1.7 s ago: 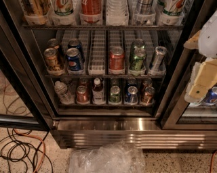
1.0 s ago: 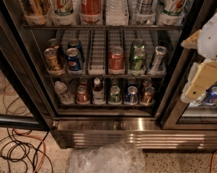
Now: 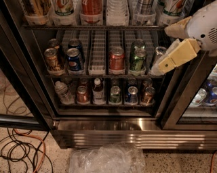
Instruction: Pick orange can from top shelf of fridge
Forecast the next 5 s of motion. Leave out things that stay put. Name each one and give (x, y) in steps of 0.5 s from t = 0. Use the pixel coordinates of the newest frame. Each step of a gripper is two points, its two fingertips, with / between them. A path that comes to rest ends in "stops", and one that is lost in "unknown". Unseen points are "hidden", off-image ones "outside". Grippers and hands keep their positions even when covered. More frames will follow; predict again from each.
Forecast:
robot gripper: (154, 71)/(165, 30) (140, 73)/(161, 35) (126, 75)/(157, 40) (123, 72)/(156, 37) (114, 67)/(147, 34) (100, 59)/(133, 28) (92, 56)/(127, 24) (90, 56)/(127, 24) (72, 47)/(114, 16) (51, 33)/(98, 5) (41, 21)/(87, 0)

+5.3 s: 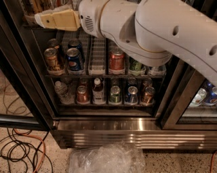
robot gripper: (37, 19)/(83, 0) (28, 17)/(77, 0) (24, 15)/(73, 0) (7, 15)/(60, 0) (1, 19)/(54, 0) (0, 25)/(41, 2) (0, 27)/(38, 1) (1, 29)/(53, 2) (3, 28)/(61, 2) (2, 23)/(57, 1) (1, 18)/(53, 0)

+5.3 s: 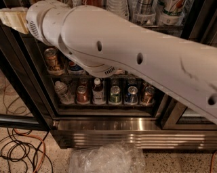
robot gripper: (0, 14)/(51, 0) (0, 21)/(52, 4) (0, 28)/(52, 9) (0, 34)/(53, 12) (0, 36)/(59, 11) (10, 32)/(66, 3) (13, 30)/(68, 0) (3, 28)/(58, 0) (0, 24)/(48, 0) (0, 29)/(47, 0) (0, 33)/(49, 0)

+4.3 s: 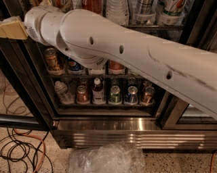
orange can: (37, 8) (37, 8) (37, 8) (37, 8) (37, 8) (37, 8) (37, 8) (37, 8) (36, 8) (36, 6) (36, 3)
robot gripper: (0, 27)/(47, 0) (0, 32)/(48, 0) (3, 32)/(50, 0) (7, 29)/(52, 0) (10, 23)/(53, 0) (13, 15)/(53, 0) (15, 8)/(52, 0) (18, 4)/(49, 0) (19, 3)/(46, 0) (19, 3)/(46, 0) (21, 2)/(47, 0)

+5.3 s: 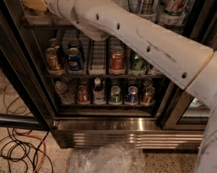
orange can: (36, 1) (36, 1) (36, 1) (36, 1) (37, 1) (38, 1) (43, 3) (45, 10) (47, 17) (62, 18) (61, 20)
robot gripper: (22, 0)/(48, 0) (21, 0)/(48, 0) (22, 1)/(48, 0) (22, 1)/(49, 0) (23, 0)/(50, 0) (25, 1)/(51, 0) (32, 2)/(57, 0) (33, 12)/(59, 3) (34, 23)/(61, 9) (49, 24)/(76, 11) (49, 27)/(75, 14)

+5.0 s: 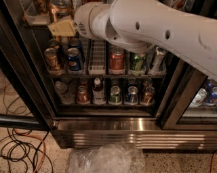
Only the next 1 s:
orange can: (61, 20) (67, 22) (72, 24)
robot gripper: (49, 27)/(75, 14) (54, 29)/(80, 15) (59, 31)/(85, 17)

